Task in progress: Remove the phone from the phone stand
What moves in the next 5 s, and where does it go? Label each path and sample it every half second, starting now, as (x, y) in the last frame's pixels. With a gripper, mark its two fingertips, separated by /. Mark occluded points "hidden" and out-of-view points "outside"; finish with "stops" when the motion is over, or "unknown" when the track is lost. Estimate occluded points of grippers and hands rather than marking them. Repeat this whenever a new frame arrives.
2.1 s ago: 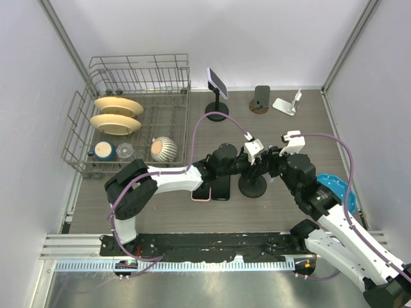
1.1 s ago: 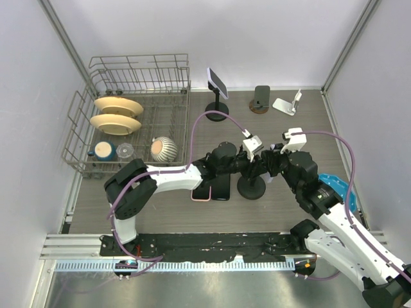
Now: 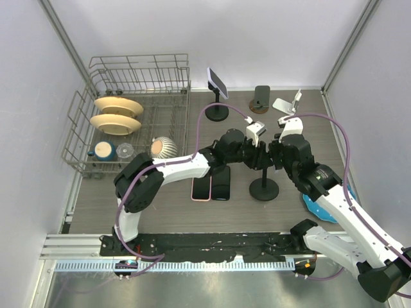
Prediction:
black round-base phone stand: (265, 178) (259, 175) (257, 171) (257, 170) (257, 170) (256, 171) (259, 172) stops
lavender phone: (279, 155) (274, 157) (270, 153) (270, 151) (270, 151) (273, 158) (277, 159) (275, 156) (274, 156) (275, 156) (279, 147)
robot's left gripper: (267, 157)/(272, 160) (263, 156)/(267, 160) (261, 154)/(265, 159) (260, 152)/(264, 156) (260, 153)/(265, 157) (261, 153)/(266, 158) (265, 153)/(270, 157) (265, 151)/(270, 154) (261, 150)/(266, 154) (262, 153)/(268, 157) (263, 155)/(268, 159)
robot's right gripper: (275, 148)/(279, 148) (273, 148)/(276, 148) (268, 151)/(279, 151) (268, 149)/(277, 148) (269, 145)/(272, 145) (270, 148)/(273, 147) (274, 149)/(278, 149) (276, 147)/(279, 147) (277, 147)/(280, 148) (278, 147)/(281, 148) (283, 140)/(286, 141)

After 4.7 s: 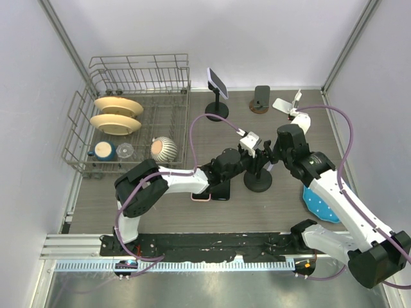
black round-base phone stand: (260, 171) (261, 173) (254, 160) (246, 127) (246, 115) (246, 112) stops
lavender phone: (275, 156) (281, 141) (303, 142) (312, 148) (309, 150) (307, 150) (302, 153) (293, 159) (289, 160) (286, 164) (270, 180)
robot's left gripper: (262, 153)/(267, 157) (264, 156)/(269, 161) (259, 147)/(264, 151) (246, 110)/(252, 113) (247, 95)/(252, 97) (239, 102)/(254, 111) (253, 120)/(270, 139) (270, 159)/(284, 182) (281, 159)/(294, 175) (286, 169)/(287, 170) (267, 179)/(268, 179)
robot's right gripper: (278, 146)/(281, 147) (286, 136)/(289, 137) (307, 139)/(310, 140) (315, 146)/(318, 147) (309, 148)/(312, 149) (307, 150)/(310, 151) (304, 150)/(307, 151) (295, 155)/(298, 156) (292, 158)/(295, 159) (287, 158)/(296, 162) (300, 152)/(317, 161)

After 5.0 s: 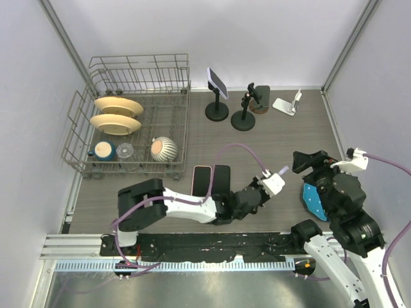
lavender phone: (273, 180) (247, 176) (246, 178) (244, 181) (242, 182) stops
robot's left gripper: (270, 180)/(270, 181) (245, 174)/(246, 174) (244, 175)/(245, 175) (234, 182)/(242, 181) (229, 178)/(248, 179) (203, 145)/(225, 149) (153, 131)/(180, 137) (146, 136)/(173, 142) (146, 136)/(173, 141) (142, 135)/(169, 139) (137, 134)/(165, 137)
robot's right gripper: (296, 152)/(313, 160) (303, 157)/(322, 165) (299, 160)/(317, 167) (297, 159)/(316, 167) (293, 160)/(312, 166) (261, 170)/(277, 173) (244, 183)/(258, 187) (236, 185)/(249, 188) (241, 183)/(255, 187) (235, 185)/(249, 188) (243, 160)/(258, 162)

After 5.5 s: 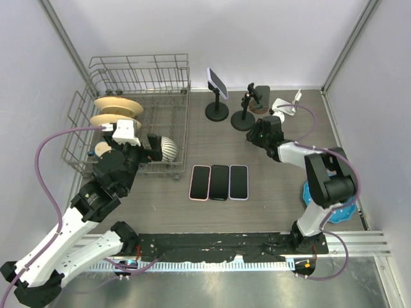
black round-base phone stand: (246, 110) (245, 105) (242, 98) stops
black round-base phone stand: (216, 105) (216, 105) (216, 105) (216, 105) (216, 105) (216, 104) (219, 107) (236, 124) (255, 141) (266, 164) (269, 171)
robot's left gripper: (132, 133)/(160, 135) (131, 133)/(159, 135) (131, 133)/(159, 135) (129, 133)/(157, 135) (128, 133)/(155, 134) (128, 133)/(155, 134) (128, 133)/(155, 134) (128, 133)/(155, 134) (140, 132)/(166, 137) (158, 135)/(182, 144) (164, 137)/(187, 147)
robot's right gripper: (248, 135)/(254, 138) (242, 121)/(247, 124) (242, 115)/(248, 119) (225, 100)/(241, 99) (204, 83)/(221, 76) (208, 84)/(221, 80) (214, 77)/(216, 76) (225, 96)/(228, 95) (270, 113)/(273, 112) (285, 138)/(289, 138) (287, 144)/(291, 144)

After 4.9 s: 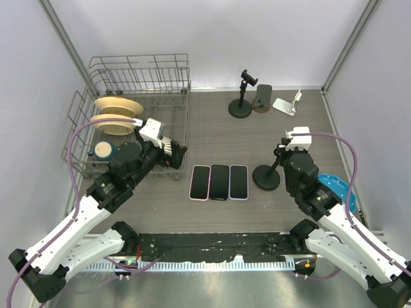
robot's left gripper: (163, 136)/(186, 146) (171, 138)/(192, 151) (201, 145)/(219, 157) (248, 149)/(260, 166) (270, 152)/(276, 166) (278, 165)/(279, 166) (277, 166)/(277, 166) (276, 166)/(276, 167) (273, 163)/(278, 169) (277, 162)/(279, 166) (279, 162)/(279, 162)
robot's right gripper: (287, 142)/(291, 142) (279, 142)/(291, 141) (284, 135)/(305, 135) (273, 146)/(293, 145) (274, 150)/(292, 150) (276, 152)/(293, 151) (280, 153)/(292, 152) (276, 153)/(287, 151) (281, 152)/(284, 151) stops

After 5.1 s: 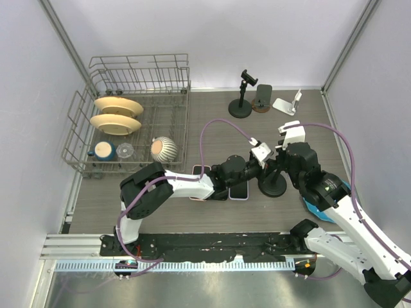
black round-base phone stand: (274, 177) (272, 173) (269, 171) (265, 169) (263, 166) (262, 162) (262, 157) (242, 135) (228, 111) (222, 104) (222, 105)
lavender phone: hidden hidden hidden hidden (281, 154) (293, 155) (305, 157) (305, 162) (302, 161) stops
robot's left gripper: (278, 162)/(278, 162) (276, 156)/(276, 156) (273, 152)/(273, 152) (269, 150)/(269, 150) (269, 151)/(269, 151) (266, 147)/(267, 148) (266, 145)/(266, 145) (241, 121)/(241, 121) (229, 96)/(229, 96) (223, 89)/(223, 89) (217, 93)/(224, 95)
robot's right gripper: (283, 151)/(286, 151) (283, 148)/(286, 147) (282, 145)/(285, 145) (281, 144)/(285, 144) (284, 143)/(287, 144) (307, 152)/(311, 152) (309, 149)/(313, 149) (307, 154)/(311, 154) (303, 153)/(306, 153) stops

